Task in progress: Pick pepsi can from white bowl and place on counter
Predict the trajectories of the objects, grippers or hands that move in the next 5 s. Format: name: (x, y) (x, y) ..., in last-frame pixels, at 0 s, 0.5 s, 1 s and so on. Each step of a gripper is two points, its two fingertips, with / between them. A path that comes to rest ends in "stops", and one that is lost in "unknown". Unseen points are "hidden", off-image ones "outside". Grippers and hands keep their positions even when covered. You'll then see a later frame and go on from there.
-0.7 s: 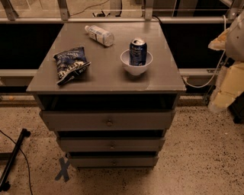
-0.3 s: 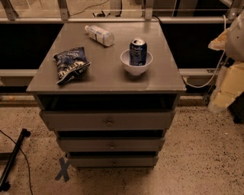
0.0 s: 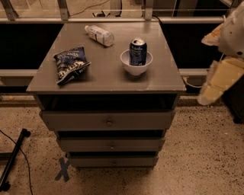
blue pepsi can: (138, 53) (138, 53) (138, 53) (138, 53) (138, 53) (138, 53) (138, 53) (138, 53) (138, 53) (139, 48) (137, 33)
robot gripper: (202, 101)/(203, 41) (169, 75)/(180, 19) (155, 66)/(170, 11) (148, 63)/(164, 11) (136, 56)/(154, 11) (133, 56)/(156, 18) (130, 56)/(157, 24) (128, 56)/(152, 31) (127, 51)/(142, 38) (129, 43)/(142, 32) (127, 27)/(139, 16)

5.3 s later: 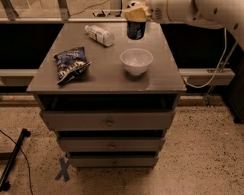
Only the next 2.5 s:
blue pepsi can: (136, 21) (144, 20) (151, 26) (156, 34) (158, 43) (158, 43)
robot gripper: (126, 14)/(138, 4) (135, 13)/(146, 4) (143, 18)/(153, 10) (149, 27)/(158, 20) (151, 36)/(160, 29) (147, 42)/(171, 26)

